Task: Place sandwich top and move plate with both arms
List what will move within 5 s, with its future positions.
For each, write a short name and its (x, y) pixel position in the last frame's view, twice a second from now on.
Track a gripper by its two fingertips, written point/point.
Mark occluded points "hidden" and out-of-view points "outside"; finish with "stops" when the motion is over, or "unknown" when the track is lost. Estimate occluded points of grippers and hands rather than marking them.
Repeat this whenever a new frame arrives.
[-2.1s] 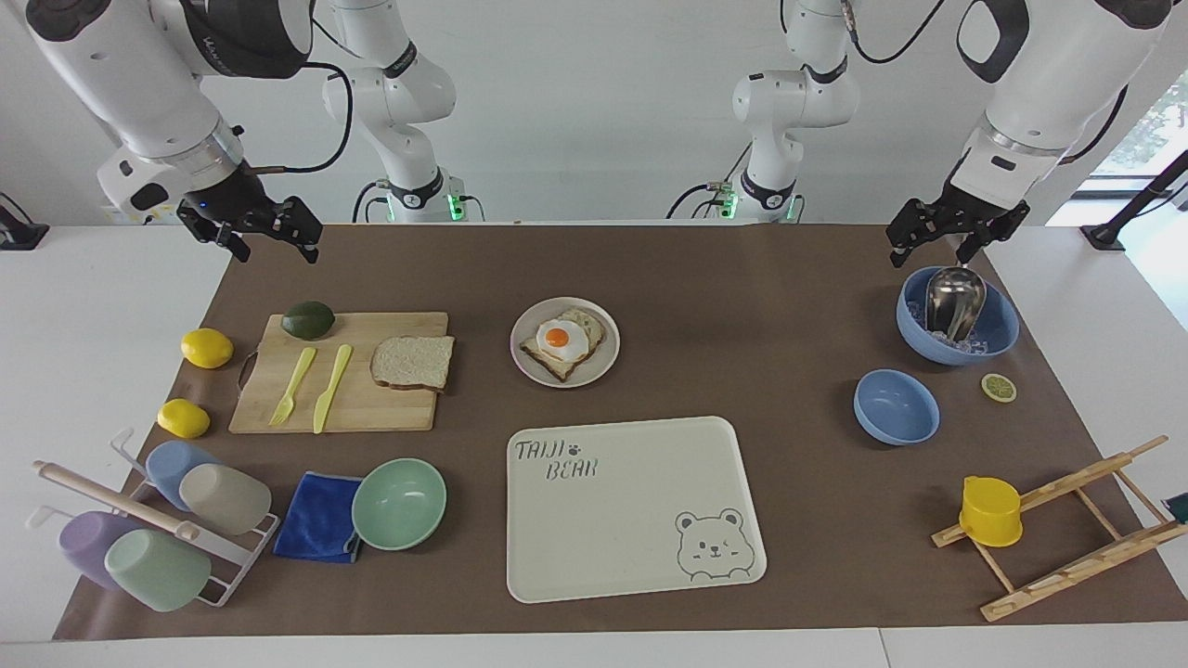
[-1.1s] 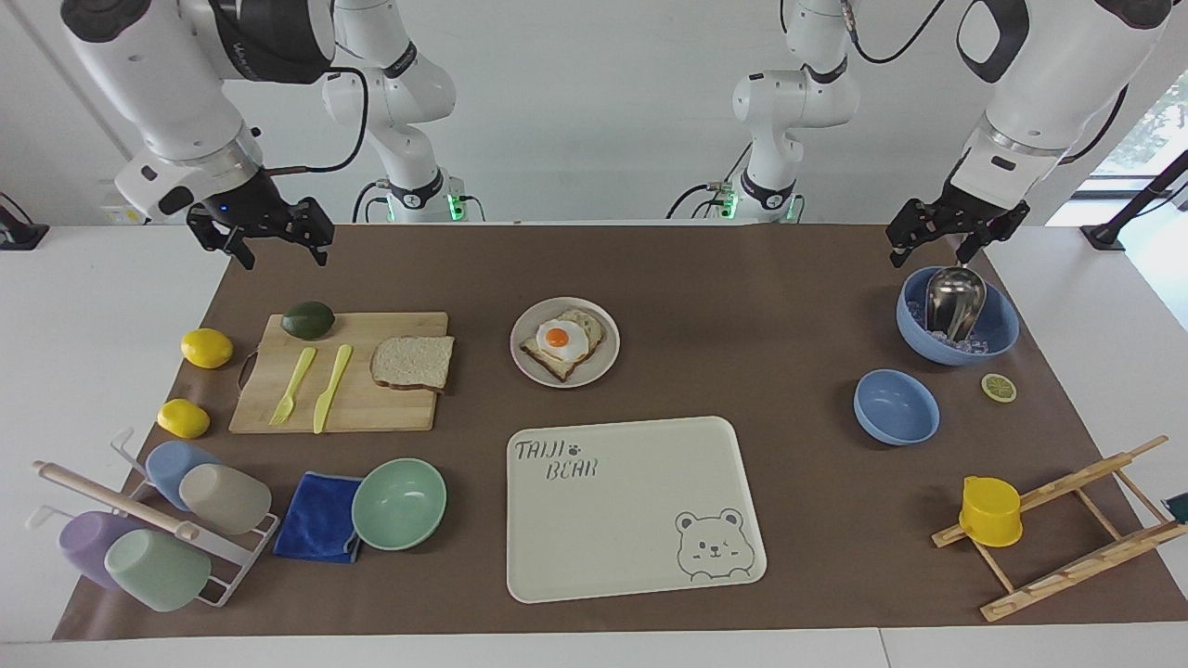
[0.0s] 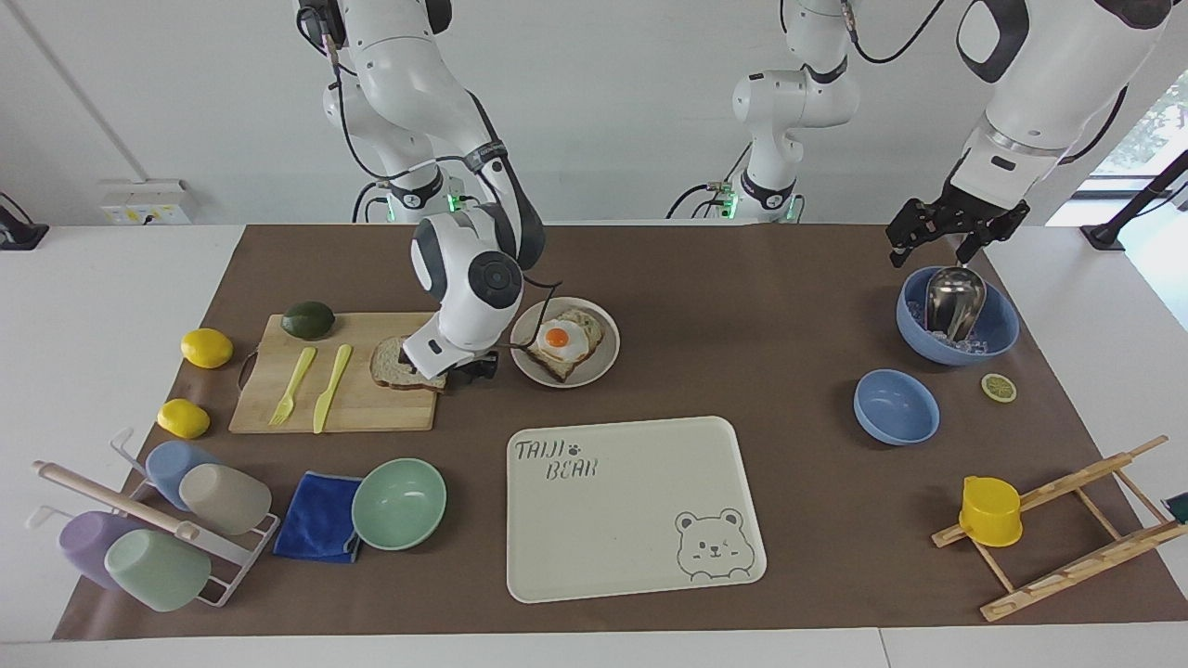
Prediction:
plain bread slice: (412, 362) (411, 362) (408, 362) (408, 362) (416, 358) (484, 337) (539, 338) (554, 340) stops
robot's left gripper: (900, 262)/(961, 258) (900, 262)/(961, 258) (899, 262)/(960, 258) (898, 262)/(960, 258) (898, 262)/(960, 258) (901, 262)/(962, 258) (901, 262)/(962, 258) (897, 262)/(958, 258) (891, 261)/(950, 257) (884, 268)/(943, 264) (830, 289)/(882, 287)
robot's right gripper: (415, 369)/(465, 378) (411, 366)/(460, 375) (413, 362)/(456, 370) (428, 364)/(443, 366) (438, 354)/(443, 355) (507, 318)/(512, 318) (558, 330)/(562, 330) (583, 331)/(587, 331) (579, 333)/(598, 333) (535, 322)/(588, 326) (352, 277)/(414, 283)

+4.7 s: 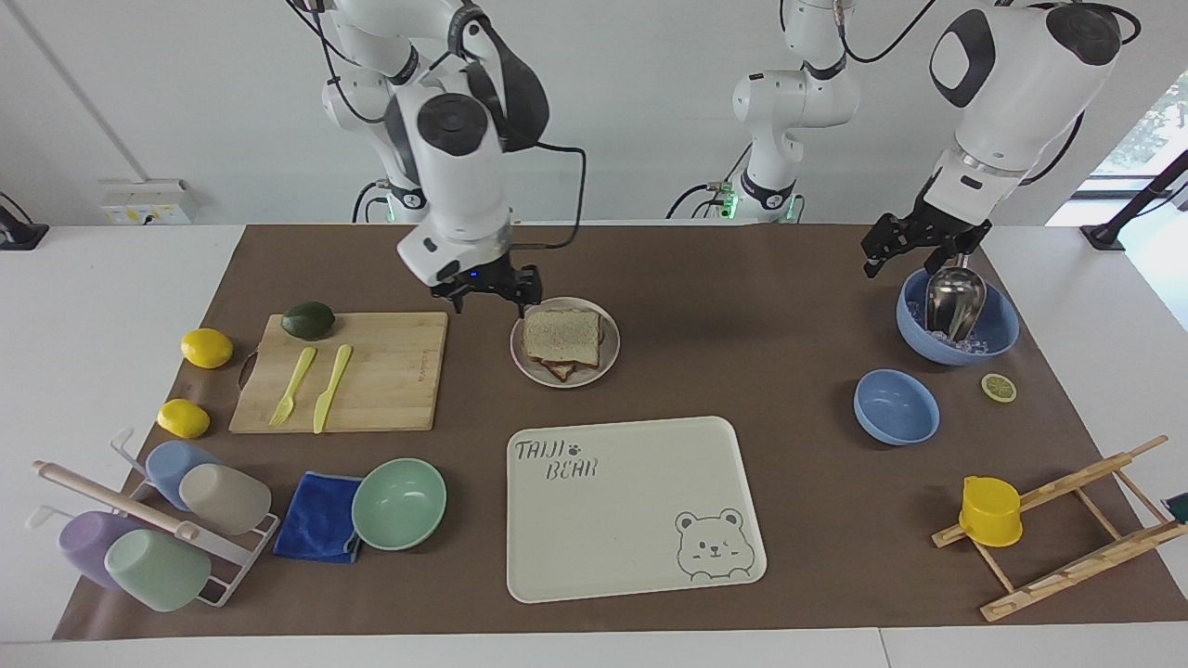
plain bread slice: (562, 336) (562, 336) (562, 336) (562, 336) (562, 336) (562, 336) (562, 336) (562, 336) (559, 337) (578, 349) (632, 385)
round white plate: (564, 341) (564, 341) (564, 341) (564, 341) (564, 341) (564, 341) (564, 341) (564, 341) (563, 343) (581, 353) (632, 388)
bread slice with fried egg: (562, 343) (562, 343) (562, 343) (562, 343) (562, 343) (562, 343) (562, 343) (562, 343) (561, 345) (579, 356) (634, 392)
robot's left gripper: (872, 274)/(927, 271) (791, 299)/(842, 300) (672, 322)/(720, 326) (628, 343)/(673, 346) (615, 342)/(657, 344) (608, 338)/(639, 338) (606, 336)/(627, 335) (605, 336)/(617, 336) (610, 337)/(612, 337) (629, 341)/(631, 341) (687, 365)/(689, 365)
robot's right gripper: (462, 309)/(520, 314) (316, 255)/(379, 259) (286, 261)/(349, 262) (259, 255)/(323, 256) (246, 251)/(309, 252) stops

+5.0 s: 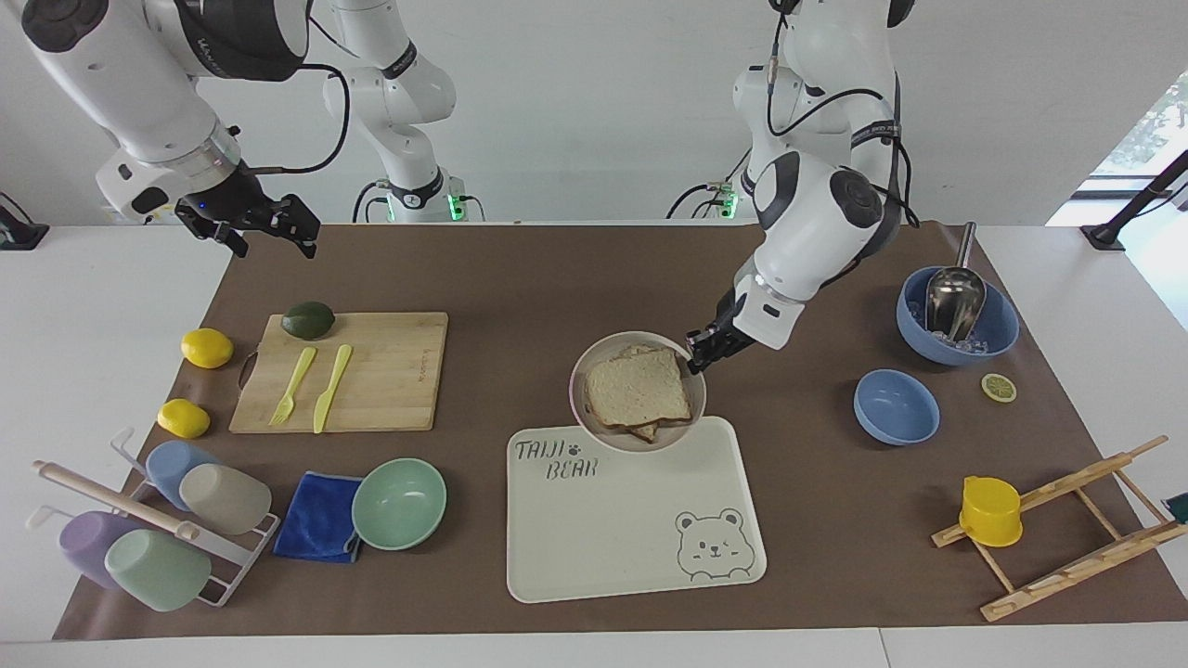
plain bread slice: (637, 388) (637, 452) (633, 475) (623, 473) stops
round white plate: (637, 392) (638, 454) (637, 478) (625, 475) stops
bread slice with fried egg: (639, 395) (639, 459) (635, 482) (623, 479) stops
robot's left gripper: (692, 370)/(694, 369) (695, 433)/(697, 432) (696, 464)/(698, 464) (681, 464)/(683, 464) (669, 463)/(698, 462) (674, 453)/(721, 450) (738, 431)/(785, 425) (853, 368)/(904, 357) (902, 287)/(955, 274) (910, 259)/(967, 254) (892, 251)/(952, 247)

